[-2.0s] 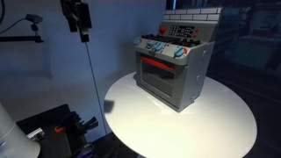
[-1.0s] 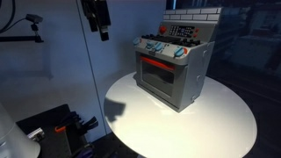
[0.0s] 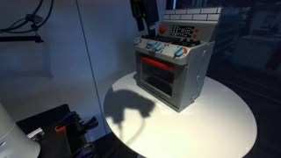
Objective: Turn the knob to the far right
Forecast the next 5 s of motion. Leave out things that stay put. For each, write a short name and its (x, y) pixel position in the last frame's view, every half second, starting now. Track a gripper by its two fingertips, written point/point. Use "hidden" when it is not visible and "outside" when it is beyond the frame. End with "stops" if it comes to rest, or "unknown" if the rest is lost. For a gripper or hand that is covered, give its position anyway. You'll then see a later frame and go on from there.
gripper: (152, 38)/(142, 32) (154, 42)/(145, 36) (165, 49)/(157, 39) (172, 51)/(163, 41) (173, 53)/(164, 43) (175, 51)/(166, 41) (177, 51)/(168, 41) (180, 52)/(170, 41) (180, 52)/(173, 43) (181, 51)/(174, 42) (180, 51)/(175, 44)

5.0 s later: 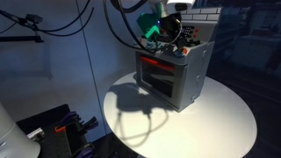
gripper: (180, 51)/(175, 44) (181, 51)/(177, 45) (181, 50)/(179, 47) (182, 50)/(180, 48) (182, 50)/(180, 48) (182, 50)/(181, 48) (182, 51)/(182, 49) (182, 51)/(182, 49) (182, 52)/(182, 49) (190, 51)/(193, 43) (188, 53)/(192, 35)

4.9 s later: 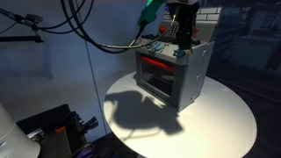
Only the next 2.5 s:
gripper: (189, 53)/(193, 36) (180, 54)/(182, 36) (167, 57)/(167, 42) (154, 61)/(150, 48) (145, 53)/(139, 44) (132, 42)/(125, 35)

